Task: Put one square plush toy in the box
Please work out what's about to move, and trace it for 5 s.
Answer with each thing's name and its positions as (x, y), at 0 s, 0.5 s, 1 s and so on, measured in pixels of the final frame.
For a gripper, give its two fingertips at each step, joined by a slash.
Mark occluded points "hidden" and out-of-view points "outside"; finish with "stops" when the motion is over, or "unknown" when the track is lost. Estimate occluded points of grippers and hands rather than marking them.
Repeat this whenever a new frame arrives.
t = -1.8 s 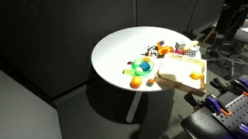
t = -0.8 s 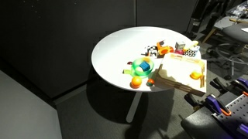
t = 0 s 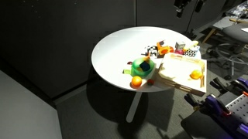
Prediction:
gripper: (196, 12)/(179, 17) (193, 7)/(176, 13) (187, 8)/(172, 13) (181, 10)/(167, 15) (179, 11)/(166, 16) (179, 11)/(166, 16) (179, 16)/(167, 21) (178, 22)/(166, 27) (173, 27)/(163, 31) (170, 31)/(161, 36) (169, 36)/(160, 41)

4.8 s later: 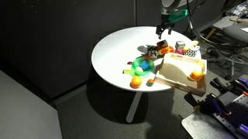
orange multicolored plush cube: (163, 47) (163, 48) (164, 48) (164, 48) (163, 42) (166, 40) (174, 41) (183, 46) (173, 64) stops
gripper: (169, 34)/(160, 39) (169, 39)/(160, 43) (168, 42)/(161, 46) (166, 42)/(163, 44) (164, 37)/(164, 37) (167, 35)/(167, 35) (176, 35)/(176, 36) (185, 40)/(185, 40) (193, 43)/(189, 46) (199, 36)/(189, 44) (197, 33)/(186, 40)

